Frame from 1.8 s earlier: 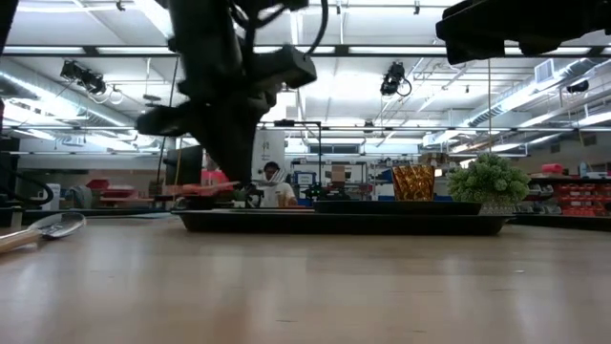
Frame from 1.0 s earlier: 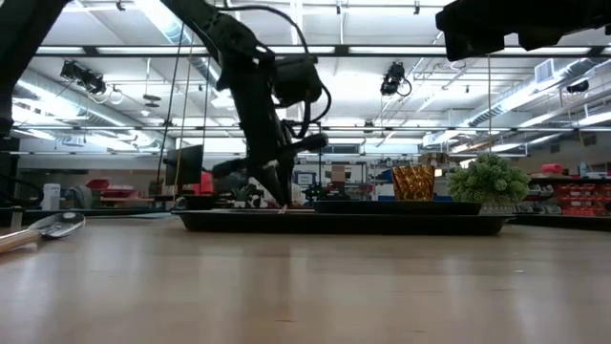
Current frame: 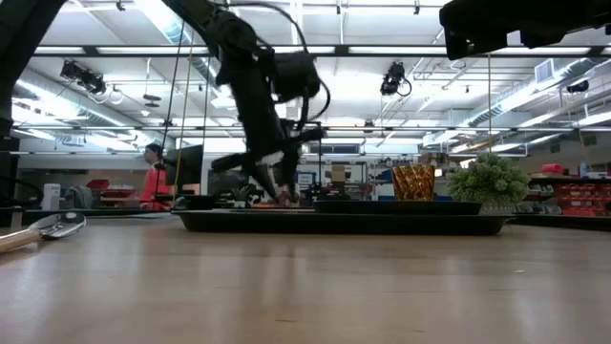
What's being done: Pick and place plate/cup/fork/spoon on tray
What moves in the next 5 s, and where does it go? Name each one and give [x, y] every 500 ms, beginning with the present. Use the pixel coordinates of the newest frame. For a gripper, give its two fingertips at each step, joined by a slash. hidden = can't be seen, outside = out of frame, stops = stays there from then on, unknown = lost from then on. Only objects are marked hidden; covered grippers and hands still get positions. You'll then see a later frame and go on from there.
metal spoon with wooden handle: [38, 232] [38, 232] [38, 232] [38, 232] [41, 232] [54, 224] [85, 203] [116, 181] hidden hidden hidden
robot's left gripper: [281, 204]/[295, 200] [243, 165]/[262, 153] [17, 165]/[50, 161] [6, 212]/[41, 211] outside/[29, 245] outside/[9, 260] outside/[1, 246] [77, 177]/[92, 175] [201, 178]/[211, 177] [234, 198]/[242, 197] [237, 224]/[245, 223]
robot's right gripper: [466, 10]/[444, 20] [485, 7]/[460, 18] [484, 9]/[460, 21] [484, 7]/[459, 18] [483, 5]/[459, 16] [489, 0]/[463, 12] outside/[463, 10] outside/[462, 7] outside/[461, 0] stops

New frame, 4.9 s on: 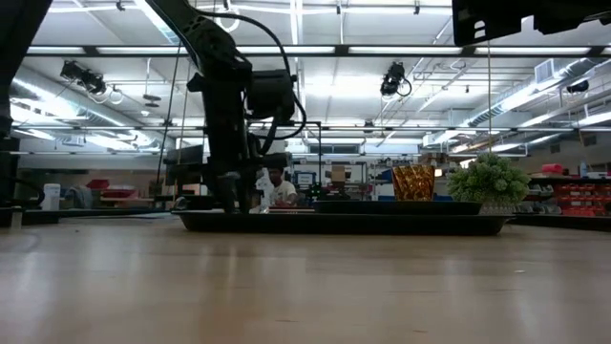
robot's left gripper: [237, 221]/[246, 220] [235, 223]/[251, 221] [239, 165]/[256, 158] [232, 72]/[243, 57] [217, 64]/[223, 53] outside outside outside outside outside [243, 4]/[243, 3]
robot's right gripper: outside outside outside/[454, 3] outside/[448, 10] [474, 37]/[468, 42] [455, 57]/[454, 58] [453, 51]/[453, 51] [457, 54]/[457, 54] [475, 59]/[475, 59] stops

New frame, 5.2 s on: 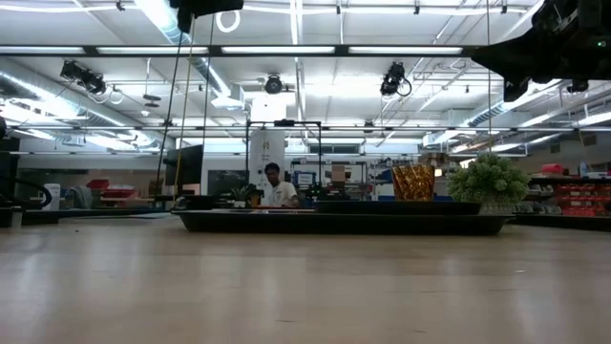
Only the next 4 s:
robot's left gripper: [243, 4]/[243, 3] outside [147, 27]/[146, 25] [119, 55]/[117, 54] [117, 43]/[115, 41] stops

